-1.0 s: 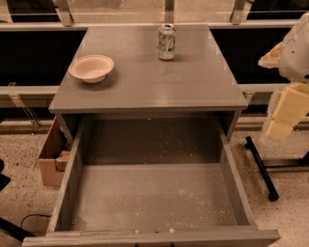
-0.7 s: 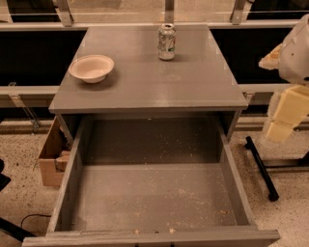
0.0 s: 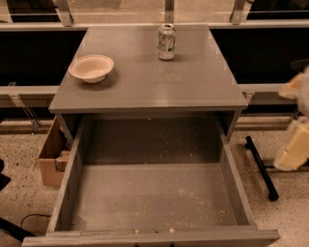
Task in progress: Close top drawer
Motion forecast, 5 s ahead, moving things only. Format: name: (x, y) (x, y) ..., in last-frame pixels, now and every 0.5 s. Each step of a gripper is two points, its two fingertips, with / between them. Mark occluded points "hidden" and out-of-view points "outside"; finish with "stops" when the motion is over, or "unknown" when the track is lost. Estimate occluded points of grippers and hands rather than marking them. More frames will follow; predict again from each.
grey drawer with black handle: (152, 182) (152, 182) (152, 182) (152, 182) (152, 182) (152, 182) (152, 182) (152, 182) (152, 182) (152, 175) (152, 168)
white gripper with yellow fingers: (280, 93)/(282, 167) (300, 139)/(295, 183) outside outside outside outside outside outside outside outside (192, 239)/(191, 245)

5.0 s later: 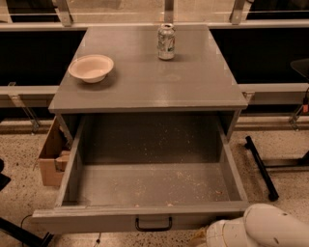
grey drawer with black handle: (152, 168) (151, 161) (151, 153) (151, 143) (151, 128) (151, 124) (151, 120) (151, 117) stops
white gripper with yellow fingers: (192, 239)/(191, 245) (190, 229)/(189, 235) (189, 218)/(188, 225) (188, 205)/(188, 211) (191, 186)/(191, 192) (192, 175)/(192, 181) (194, 164)/(193, 170) (194, 155)/(194, 161) (194, 150)/(194, 155) (192, 160)/(193, 165) (191, 181)/(193, 187)

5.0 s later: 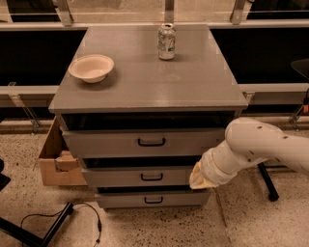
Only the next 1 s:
white gripper with yellow fingers: (191, 181)/(193, 187) (209, 174)/(212, 179) (228, 166)/(231, 171)

